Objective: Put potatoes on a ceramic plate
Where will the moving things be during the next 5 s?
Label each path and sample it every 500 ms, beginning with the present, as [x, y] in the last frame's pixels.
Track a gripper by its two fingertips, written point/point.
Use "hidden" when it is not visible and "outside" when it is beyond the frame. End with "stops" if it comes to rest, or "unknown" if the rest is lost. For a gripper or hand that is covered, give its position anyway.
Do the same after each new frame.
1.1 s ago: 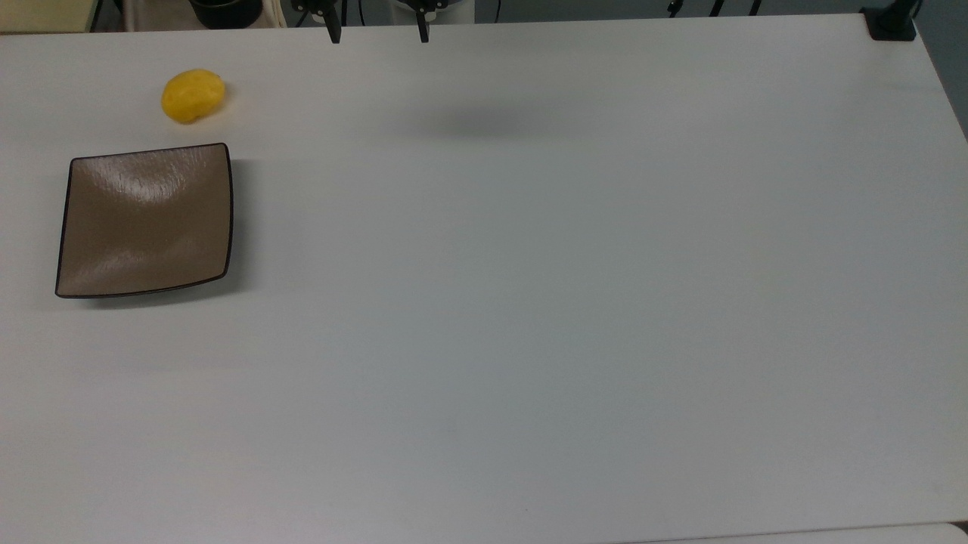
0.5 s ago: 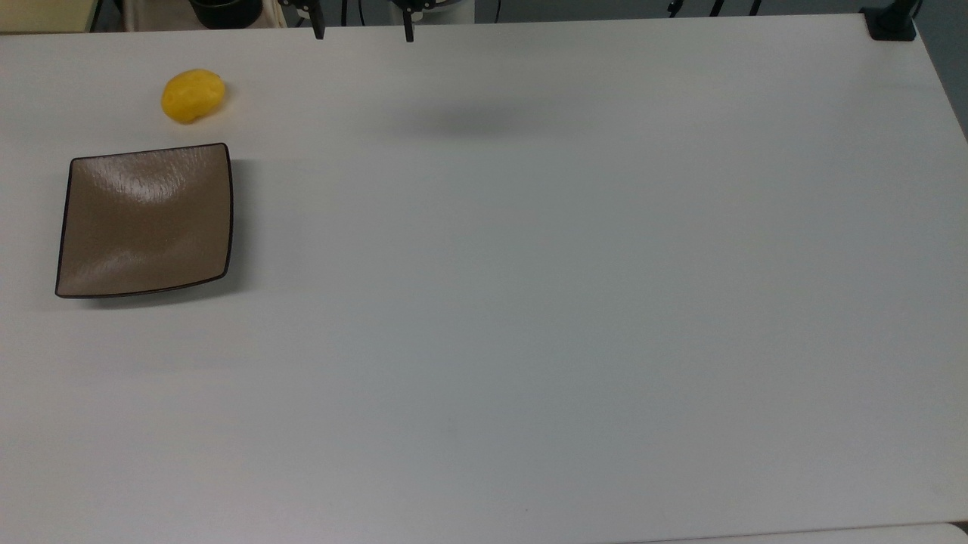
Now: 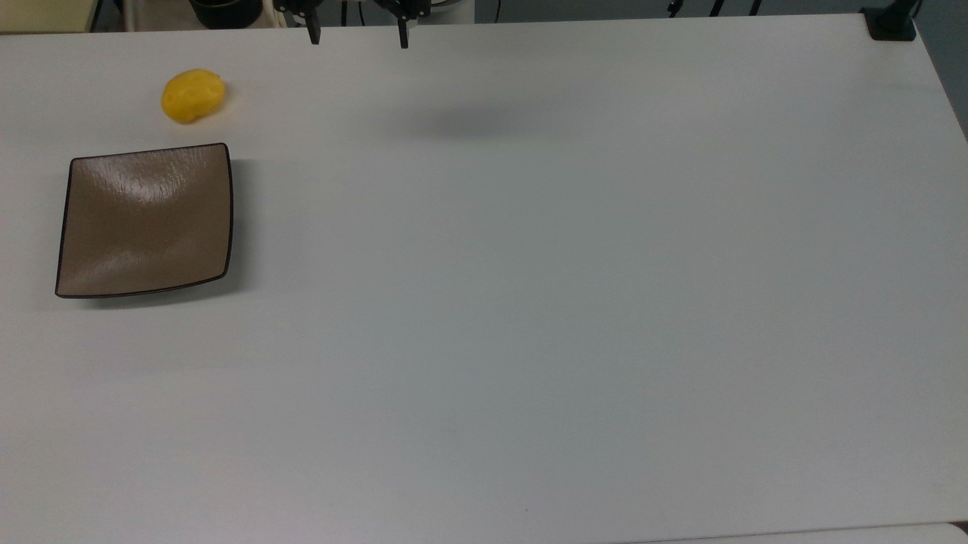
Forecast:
yellow potato: [194, 95] [194, 95] [194, 95] [194, 95] [194, 95] [194, 95] [194, 95] [193, 95] [191, 95] [184, 95] [163, 111]
gripper: [321, 41]/[401, 44] [261, 35]/[339, 46] [191, 29]/[261, 50] [158, 45]/[222, 71] [148, 56]/[204, 84] [148, 92]/[201, 119] [142, 85]/[193, 114] [158, 76]/[208, 104] [169, 81]/[204, 100] [163, 79]/[199, 99] [155, 95]/[183, 115]

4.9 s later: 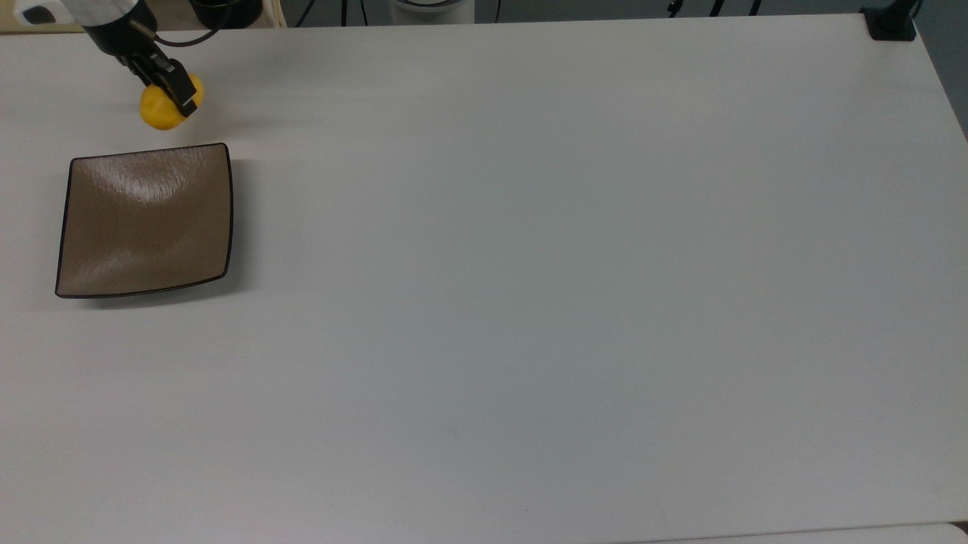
yellow potato: [171, 101] [134, 148] [141, 214] [144, 235] stops
gripper: [158, 90]/[188, 111] [128, 136]/[150, 156] [121, 149]/[144, 180] [109, 148]/[132, 179] [134, 133]/[164, 162] [183, 80]/[229, 106] [228, 14]/[295, 32] [323, 42]/[403, 51] [310, 64]/[391, 74] [309, 47]/[390, 58] [311, 34]/[392, 45]

